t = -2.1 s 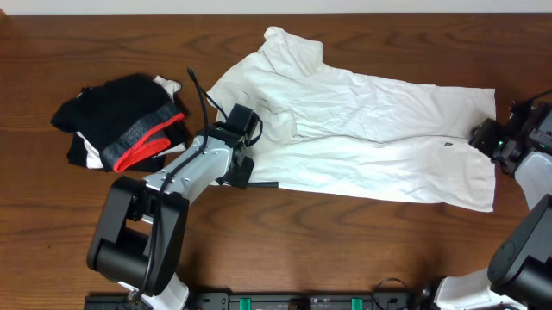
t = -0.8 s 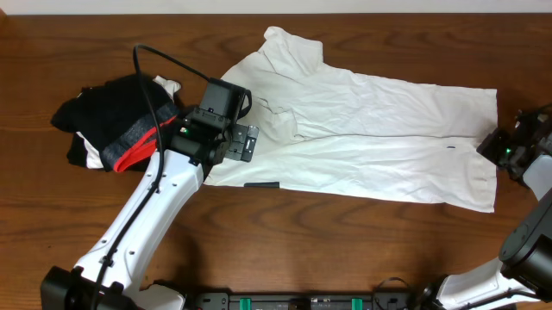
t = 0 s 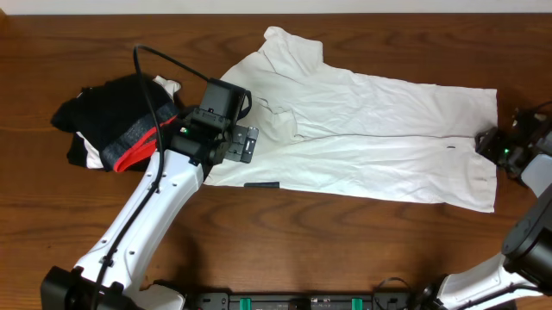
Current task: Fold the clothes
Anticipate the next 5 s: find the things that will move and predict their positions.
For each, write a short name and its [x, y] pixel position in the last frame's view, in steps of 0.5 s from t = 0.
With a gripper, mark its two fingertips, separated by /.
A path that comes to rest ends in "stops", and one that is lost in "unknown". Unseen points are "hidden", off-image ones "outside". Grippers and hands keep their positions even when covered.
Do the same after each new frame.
robot's left gripper: [205, 127]/[246, 139] [205, 127]/[246, 140] [205, 127]/[246, 140] [205, 127]/[246, 140] [205, 127]/[246, 140] [204, 127]/[246, 140] [226, 112]/[262, 131] [236, 111]/[262, 126] [235, 114]/[251, 123] [241, 116]/[257, 124] [246, 119]/[247, 120]
robot's right gripper: [479, 136]/[491, 144] [479, 135]/[490, 141] [480, 140]/[480, 140] [508, 126]/[508, 126] [512, 139]/[512, 139] [494, 123]/[510, 133] [467, 147]/[479, 160] [449, 153]/[458, 166] [448, 159]/[457, 170] [447, 161]/[456, 172] [449, 168]/[457, 177]

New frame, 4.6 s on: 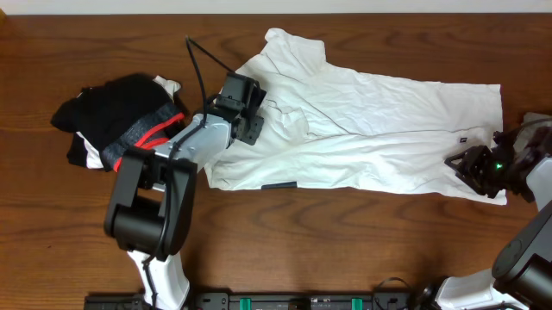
white t-shirt: [354, 128] [350, 128] [348, 127] [342, 128] [334, 130] [330, 130] [330, 130] [330, 130] [334, 133] [338, 136] [339, 136]
robot's left gripper: [242, 118]/[257, 126] [245, 119]/[245, 120] [242, 122]/[243, 122] [242, 122]/[243, 122] [231, 119]/[232, 120] [206, 116]/[232, 124] [198, 140]/[215, 142] [198, 163]/[212, 164] [198, 163]/[211, 164] [190, 161]/[209, 162] [191, 147]/[211, 147]
robot's right gripper: [447, 161]/[456, 172] [450, 172]/[458, 181] [466, 194]/[479, 209] [478, 201]/[478, 201] [494, 213]/[494, 213] [492, 201]/[492, 201] [476, 173]/[478, 175] [448, 171]/[450, 173] [468, 177]/[469, 178] [462, 175]/[469, 182] [463, 190]/[465, 192]

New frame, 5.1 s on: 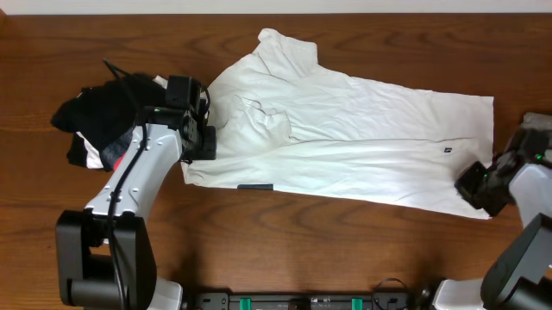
white t-shirt: [339, 136] [360, 148] [360, 148] [359, 149] [353, 149] [333, 149] stops
robot's left gripper: [191, 147]/[212, 147] [192, 147]/[212, 148] [204, 127]/[224, 128] [230, 132]/[247, 136] [218, 143]/[219, 144] [185, 156]/[203, 158] [180, 116]/[213, 115] [183, 126]/[216, 126] [184, 127]/[216, 127] [184, 124]/[217, 124] [184, 119]/[217, 119]
robot's right gripper: [460, 194]/[462, 195] [493, 219]/[495, 221] [481, 162]/[490, 173] [480, 152]/[490, 164] [478, 153]/[488, 165] [469, 145]/[480, 154] [448, 114]/[463, 123] [461, 75]/[481, 84] [479, 104]/[498, 114] [474, 113]/[478, 115] [494, 96]/[494, 96]

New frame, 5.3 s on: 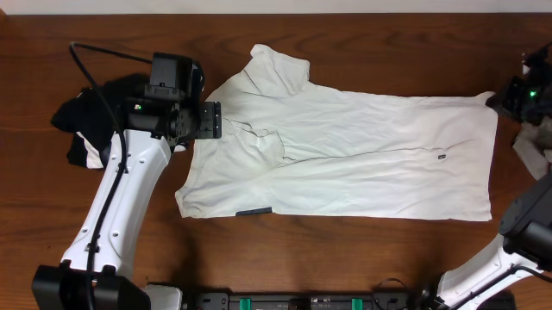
white t-shirt: [335, 147] [333, 149] [329, 151] [325, 154] [323, 156] [323, 156] [323, 156] [323, 156] [323, 156] [323, 156] [319, 152]
robot's left gripper: [184, 118]/[217, 120] [206, 108]/[237, 114] [208, 114]/[237, 119] [207, 118]/[237, 123] [207, 118]/[237, 123] [207, 117]/[237, 123] [217, 82]/[247, 91] [233, 48]/[259, 59] [242, 48]/[264, 58] [258, 62]/[262, 63] [247, 59]/[248, 59]
robot's right gripper: [488, 103]/[488, 103] [472, 111]/[472, 111] [481, 143]/[481, 143] [470, 168]/[471, 168] [476, 173]/[478, 174] [476, 179]/[480, 180] [471, 174]/[485, 178] [456, 170]/[473, 177] [454, 172]/[470, 179] stops

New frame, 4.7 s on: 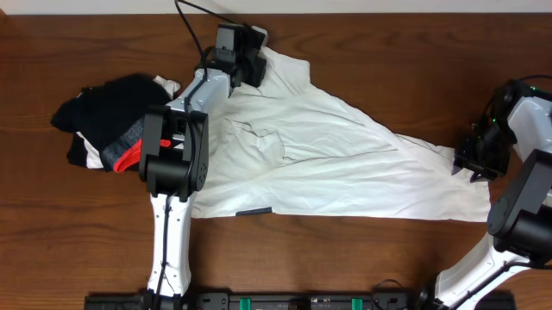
robot's left gripper: [259, 62]/[259, 63] [234, 47]/[235, 47] [227, 80]/[228, 80] [235, 127]/[236, 128] [216, 139]/[234, 146] [223, 113]/[244, 121] [231, 135]/[242, 139] [223, 145]/[229, 147] [219, 143]/[239, 146] [221, 135]/[236, 134] [225, 148]/[226, 148]

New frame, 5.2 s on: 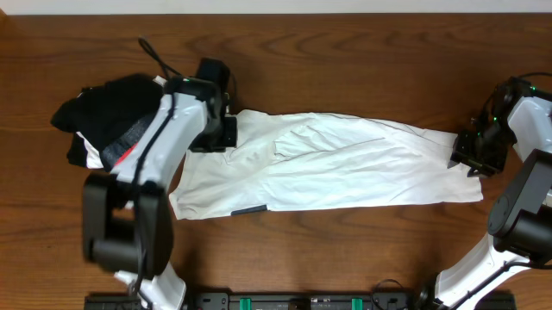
robot's left gripper: [221, 147]/[222, 147] [213, 140]/[232, 139] [226, 142]/[228, 142] [220, 153]/[221, 153] [211, 174]/[212, 174] [210, 170]/[211, 170] [210, 170]/[211, 170] [210, 170]/[211, 170] [210, 170]/[211, 170] [210, 169]/[211, 169] [199, 175]/[200, 175]
robot's right gripper: [449, 166]/[466, 174] [449, 166]/[466, 174] [449, 165]/[466, 173] [449, 164]/[467, 172] [449, 164]/[467, 172] [447, 148]/[465, 158] [448, 155]/[466, 166] [449, 154]/[459, 161] [451, 149]/[461, 154] [467, 148]/[467, 148] [491, 141]/[491, 141]

